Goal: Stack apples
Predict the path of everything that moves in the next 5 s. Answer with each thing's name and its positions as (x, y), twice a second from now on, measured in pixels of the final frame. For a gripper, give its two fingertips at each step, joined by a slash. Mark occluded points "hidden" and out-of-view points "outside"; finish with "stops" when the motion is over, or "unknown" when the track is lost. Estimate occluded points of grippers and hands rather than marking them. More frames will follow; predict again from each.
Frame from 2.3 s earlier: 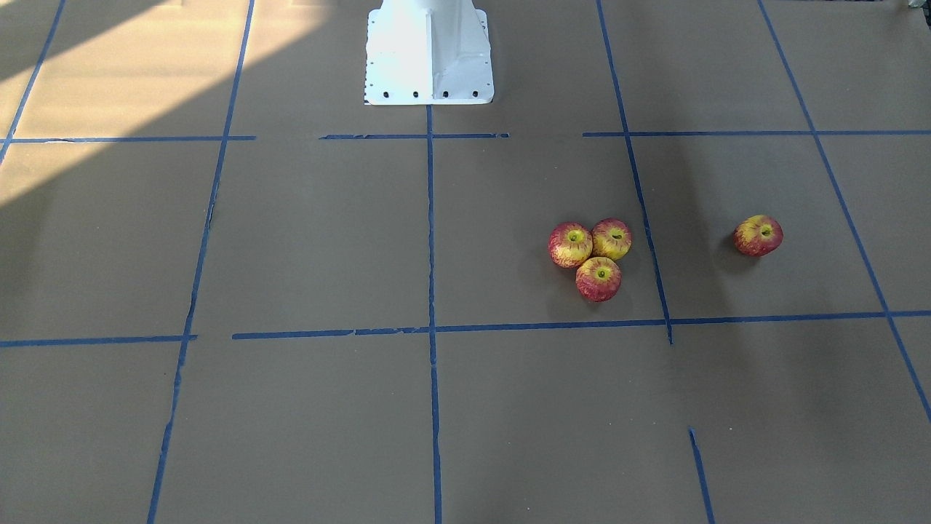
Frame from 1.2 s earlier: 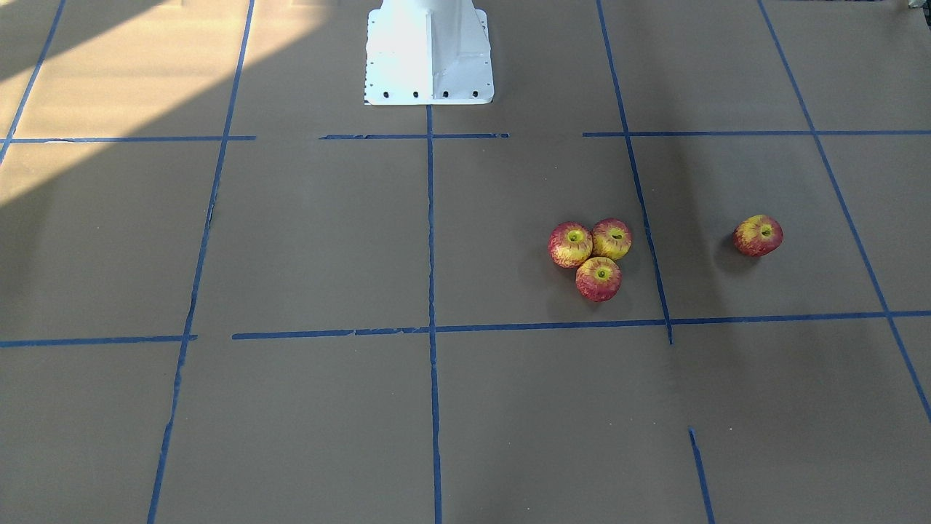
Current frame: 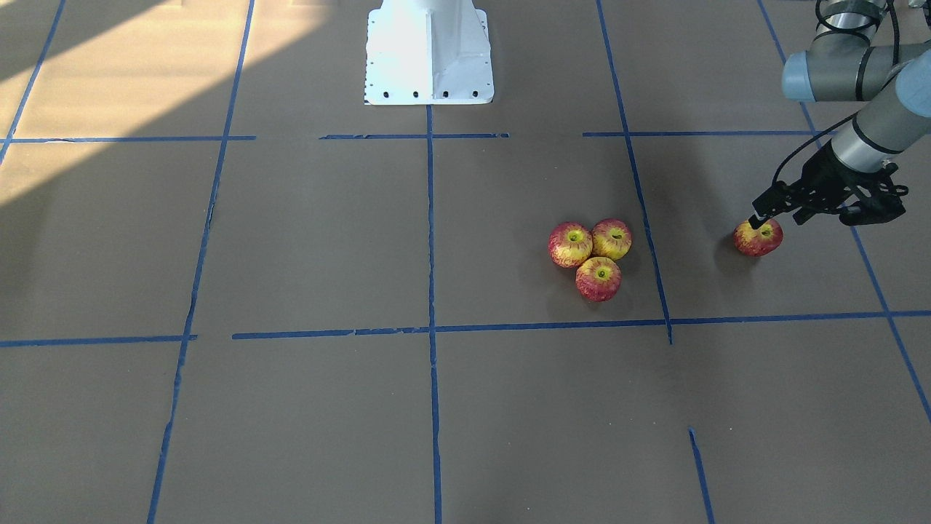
red-yellow apple: (758, 236) (758, 236) (758, 236) (753, 231) (747, 225) (719, 218) (642, 230) (616, 234) (608, 235) (601, 236) (601, 236)
robot's left gripper: (794, 222)/(752, 225) (781, 227)/(740, 231) (778, 237)/(737, 242) (769, 237)/(728, 241) (757, 234)/(725, 236) (721, 221)/(688, 224) (645, 235)/(611, 238) (614, 238)/(579, 242) stops

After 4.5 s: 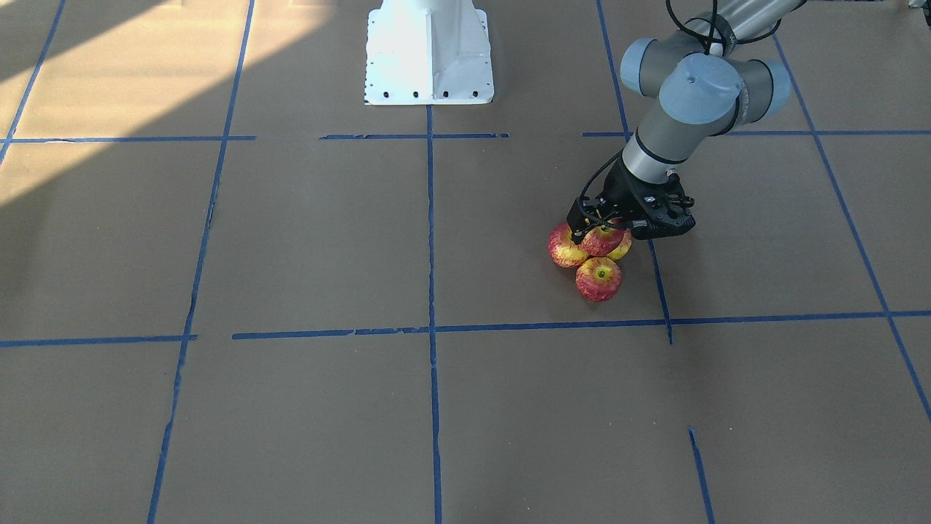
robot's left gripper: (610, 237)/(576, 241) (614, 234)/(573, 239) (625, 233)/(580, 238) (713, 237)/(663, 238) (867, 220)/(812, 214) outside outside outside stops

